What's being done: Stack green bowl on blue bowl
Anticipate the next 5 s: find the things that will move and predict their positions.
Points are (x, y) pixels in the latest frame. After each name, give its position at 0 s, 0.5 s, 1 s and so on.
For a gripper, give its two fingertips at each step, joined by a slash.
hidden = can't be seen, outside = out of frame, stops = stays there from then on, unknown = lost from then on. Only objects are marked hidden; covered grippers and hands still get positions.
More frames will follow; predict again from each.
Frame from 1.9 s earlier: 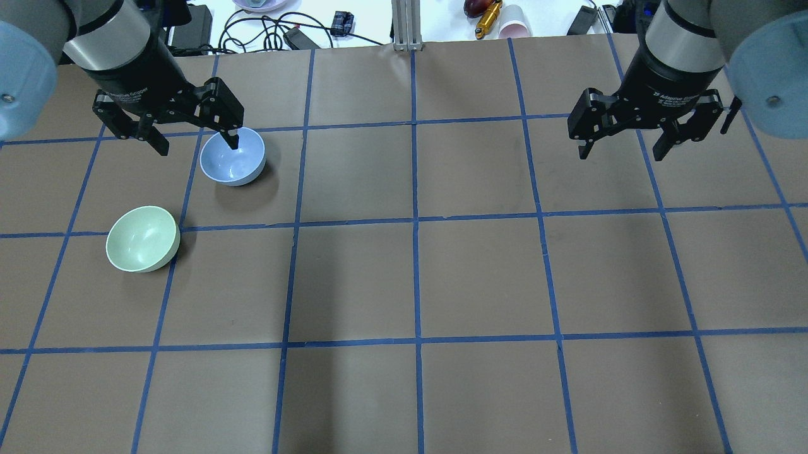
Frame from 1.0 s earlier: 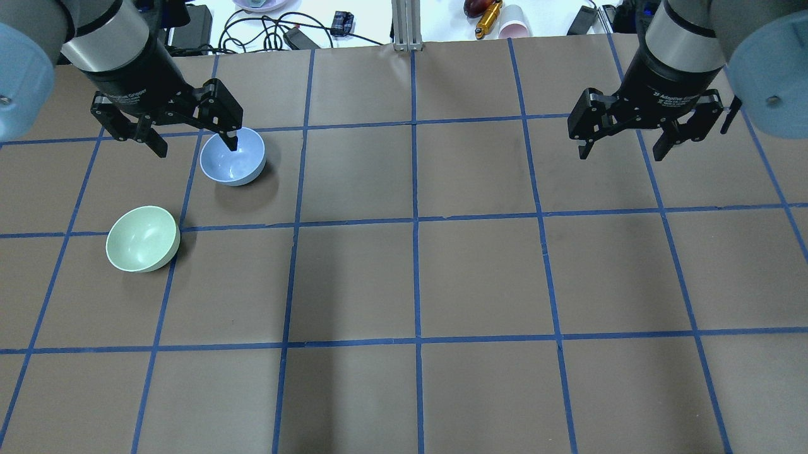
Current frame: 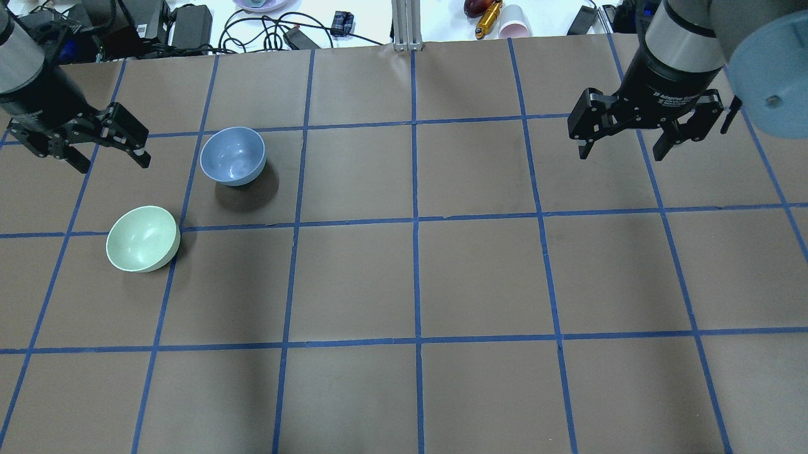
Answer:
green bowl: (143, 238) (143, 238) (143, 238) (143, 238) (143, 238) (143, 238) (143, 238) (143, 238) (142, 241) (136, 239) (116, 229)
robot's left gripper: (91, 167)/(147, 162) (70, 200)/(118, 197) (76, 227)/(118, 225) (88, 239)/(126, 238) (102, 244)/(138, 242) (108, 249)/(142, 247) (117, 251)/(141, 249) (126, 252)/(139, 251) (129, 251)/(135, 251) (118, 247)/(122, 247) (97, 238)/(101, 237)

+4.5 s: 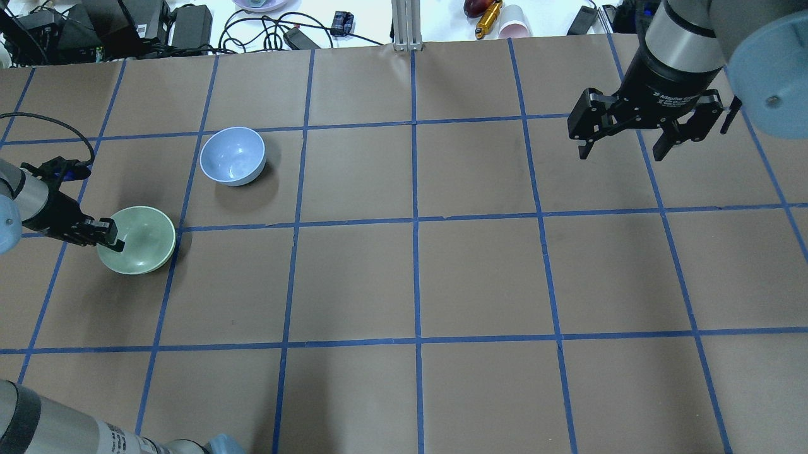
green bowl: (136, 240) (117, 229) (108, 199) (159, 144) (202, 115) (212, 122) (215, 127) (218, 131) (220, 131) (225, 140) (230, 151)
robot's left gripper: (118, 247)/(122, 247) (98, 239)/(102, 238) (93, 198)/(97, 198) (143, 156)/(147, 155) (187, 133)/(190, 131) (197, 143)/(200, 141) (198, 147)/(201, 145) (200, 149)/(203, 147) (202, 151)/(205, 149) (203, 155)/(208, 152) (189, 156)/(214, 142)

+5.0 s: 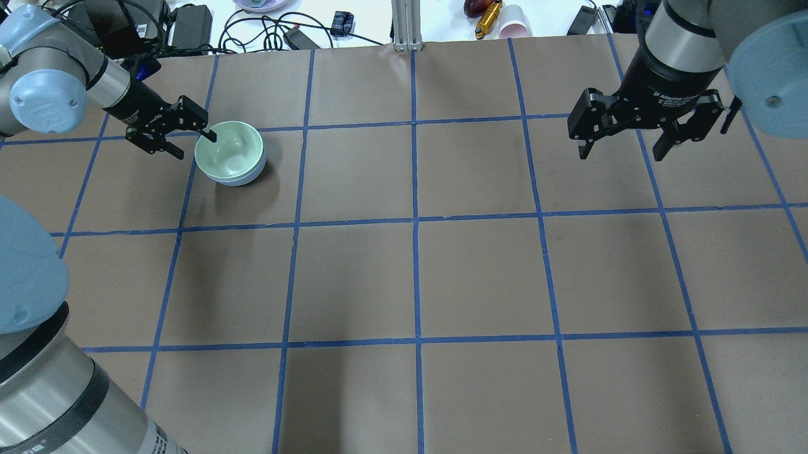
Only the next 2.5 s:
robot's left gripper: (187, 155)/(214, 141) (179, 131)/(219, 116) (172, 106)/(224, 94) (169, 92)/(229, 86) (162, 95)/(225, 91) (162, 110)/(226, 106)

